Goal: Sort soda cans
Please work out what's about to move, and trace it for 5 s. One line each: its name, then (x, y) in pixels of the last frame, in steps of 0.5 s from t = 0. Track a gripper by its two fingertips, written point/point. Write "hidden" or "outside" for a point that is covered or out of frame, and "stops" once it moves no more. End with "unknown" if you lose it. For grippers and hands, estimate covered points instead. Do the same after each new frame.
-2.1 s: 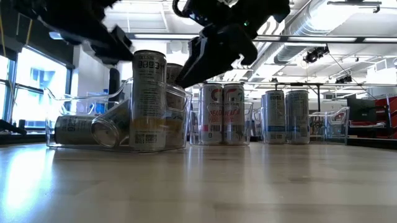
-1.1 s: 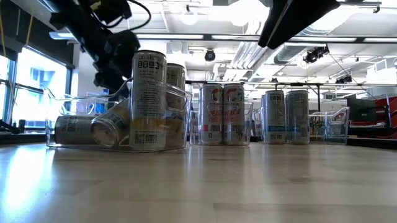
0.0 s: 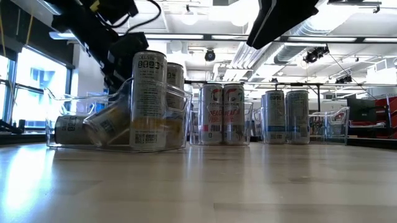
silver Celsius can with yellow band: (116, 119) (120, 62) (131, 30) (147, 23) (158, 14) (180, 11) (210, 13) (237, 22) (253, 56) (225, 81) (217, 93)
robot's left gripper: (145, 101)/(150, 96) (125, 58)/(129, 51) (135, 6)/outside (156, 14)/(159, 5) outside outside outside (142, 21)/(142, 10) (124, 45)/(124, 33) (115, 45)/(114, 30) (111, 41)/(108, 20)
robot's right gripper: (254, 48)/(249, 46) (237, 31)/(238, 26) (215, 15)/(217, 24) (199, 24)/(199, 37) (167, 0)/(167, 16) outside outside/(183, 5) (234, 9)/(246, 18) (234, 46)/(249, 56) (201, 69)/(219, 79) (193, 86)/(212, 94)

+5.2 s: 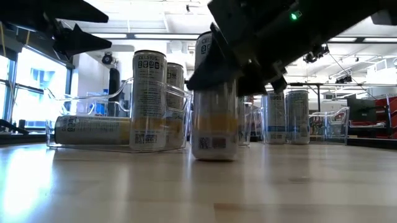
silver Celsius can with yellow band: (102, 130) (102, 130) (102, 130) (102, 130) (102, 130) (105, 130) (107, 85) (108, 35) (98, 14) (97, 4) hidden
robot's left gripper: (112, 43)/(109, 19) (117, 23)/(111, 2) (112, 41)/(108, 21) (104, 100)/(102, 94) (106, 124)/(104, 126) (108, 135)/(105, 139) (110, 93)/(110, 92) (117, 42)/(118, 27) (107, 26)/(107, 3) (112, 11)/outside (110, 7)/outside
robot's right gripper: (189, 87)/(212, 98) (197, 24)/(219, 45) outside outside outside outside outside outside (132, 1)/outside (127, 8)/outside (132, 21)/outside

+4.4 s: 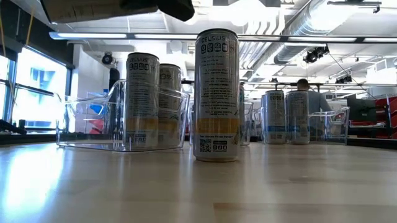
robot's left gripper: (110, 14)/outside (110, 7)/outside (111, 1)/outside outside outside outside outside outside outside outside outside
robot's right gripper: (127, 6)/outside (133, 23)/outside (130, 7)/outside (114, 7)/outside outside outside outside outside outside outside outside

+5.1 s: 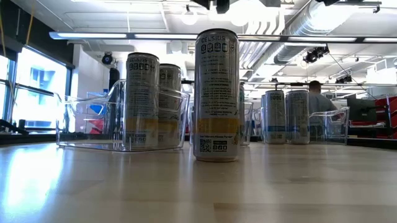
silver Celsius can with yellow band: hidden (123, 1) (122, 30) (122, 58) (126, 79) hidden hidden hidden hidden hidden hidden
robot's left gripper: outside outside outside (133, 35)/(136, 29) (142, 64)/(145, 57) (145, 80)/(146, 73) (149, 90)/(151, 84) (148, 76)/(151, 66) (140, 48)/(141, 39) (114, 42)/(117, 37) (101, 31)/(102, 18)
robot's right gripper: outside (170, 15)/(194, 22) outside/(233, 1) (248, 0)/(260, 10) (241, 23)/(253, 24) (234, 35)/(246, 36) (232, 33)/(244, 35) (233, 33)/(244, 35) (226, 16)/(228, 25) outside (207, 9)/(211, 30)

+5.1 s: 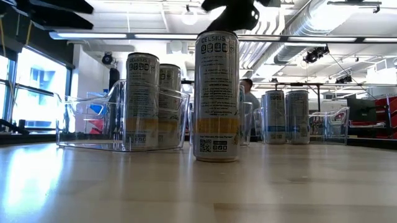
silver Celsius can with yellow band: (216, 95) (212, 97) (212, 95) (212, 93) (212, 90) (100, 6) (116, 50) (118, 79) (115, 94) (112, 103) (112, 103)
robot's left gripper: (95, 26)/(96, 11) outside outside outside outside outside outside (84, 40)/(84, 23) (92, 58)/(95, 52) (91, 59)/(93, 54) (54, 27)/(47, 16)
robot's right gripper: (205, 7)/(207, 33) (201, 34)/(208, 51) outside/(205, 22) (198, 36)/(204, 51) (195, 39)/(198, 53) outside (109, 18)/(123, 29) (108, 49)/(122, 55) (107, 59)/(122, 66) (105, 57)/(122, 65) outside

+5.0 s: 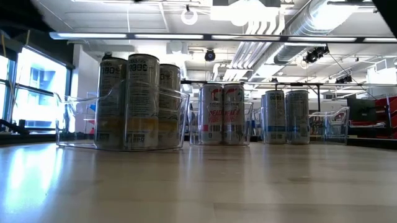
silver Celsius can with yellow band: (112, 103) (112, 103) (112, 103) (116, 105) (121, 107) stops
clear plastic bin: (123, 118) (123, 118) (123, 118) (130, 119) (137, 120) stops
robot's left gripper: (54, 27)/(47, 16) outside (59, 120)/(59, 120) (82, 119)/(82, 119) (88, 113)/(88, 113) (74, 106)/(74, 106) (63, 138)/(63, 138) (80, 139)/(80, 139) (75, 122)/(75, 122) (68, 119)/(68, 119) (91, 126)/(91, 126)
robot's right gripper: outside (186, 12)/(183, 20) (203, 58)/(204, 64) (187, 72)/(190, 76) (186, 67)/(189, 71) (187, 67)/(190, 71) (188, 68)/(191, 73) (165, 93)/(169, 95) (156, 99)/(161, 101) (190, 63)/(192, 68) (172, 76)/(177, 79)

